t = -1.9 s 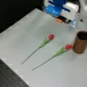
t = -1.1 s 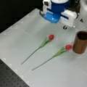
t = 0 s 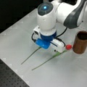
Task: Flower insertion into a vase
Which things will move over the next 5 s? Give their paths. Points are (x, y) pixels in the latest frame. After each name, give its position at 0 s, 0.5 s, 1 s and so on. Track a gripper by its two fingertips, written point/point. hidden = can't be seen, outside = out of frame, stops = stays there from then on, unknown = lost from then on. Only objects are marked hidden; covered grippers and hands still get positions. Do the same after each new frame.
red tulip with green stem: (52, 57) (52, 57) (52, 57) (52, 57) (52, 57) (52, 57) (52, 57) (51, 56) (50, 54) (51, 50) (51, 42)
gripper: (46, 45)/(55, 51) (46, 46)/(55, 52) (46, 49)/(55, 55) (45, 51)/(54, 57) (45, 54)/(54, 60) (45, 56)/(53, 62) (44, 56)/(52, 62) (46, 58)/(48, 59) (48, 59)/(48, 59) (49, 53)/(49, 53) (48, 46)/(48, 46)

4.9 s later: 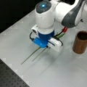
red tulip with green stem: (50, 44) (51, 35) (54, 29) (64, 26) (76, 22) (86, 19) (86, 29) hidden hidden hidden (86, 27)
gripper: (48, 47)/(48, 47) (49, 39)/(49, 39) (52, 33)/(52, 33) (61, 30)/(61, 30) (76, 24)/(76, 25) (85, 21)/(85, 21) outside outside outside outside outside

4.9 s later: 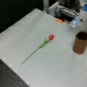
red tulip with green stem: (86, 27) (86, 30) (86, 32) (86, 32) (86, 32) (86, 31) (86, 31) (86, 33) stops
gripper: outside outside outside outside outside outside outside (85, 26)/outside (74, 25)/(84, 32) (64, 26)/(74, 34) (51, 23)/(60, 29)

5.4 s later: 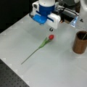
red tulip with green stem: (38, 49) (38, 49) (38, 49) (38, 49) (38, 49) (38, 49) (38, 49) (38, 48) (39, 45) (41, 40) (46, 35)
gripper: (41, 25)/(50, 31) (36, 29)/(44, 34) (33, 36)/(41, 41) (34, 41)/(41, 46) (34, 45)/(41, 50) (34, 46)/(42, 51) (35, 47)/(41, 51) (37, 49)/(39, 50) (38, 47)/(39, 47) (41, 40)/(42, 40) (46, 34)/(47, 34)

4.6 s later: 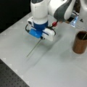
red tulip with green stem: (42, 39) (46, 34) (51, 30) (57, 27) (71, 22) (84, 19) (86, 26) (86, 27) (86, 23) (86, 23) (86, 22)
gripper: (42, 39)/(43, 39) (47, 33)/(48, 34) (50, 30)/(51, 30) (56, 27)/(57, 27) (72, 22)/(72, 22) (84, 19)/(85, 19) outside outside outside outside outside

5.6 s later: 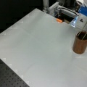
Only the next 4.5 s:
red tulip with green stem: (86, 22) (86, 24) (86, 25) (86, 24) (86, 24) (86, 22) (86, 21) (86, 21) (86, 27) (86, 27)
gripper: outside outside outside outside outside outside outside outside (85, 16)/outside (81, 13)/outside

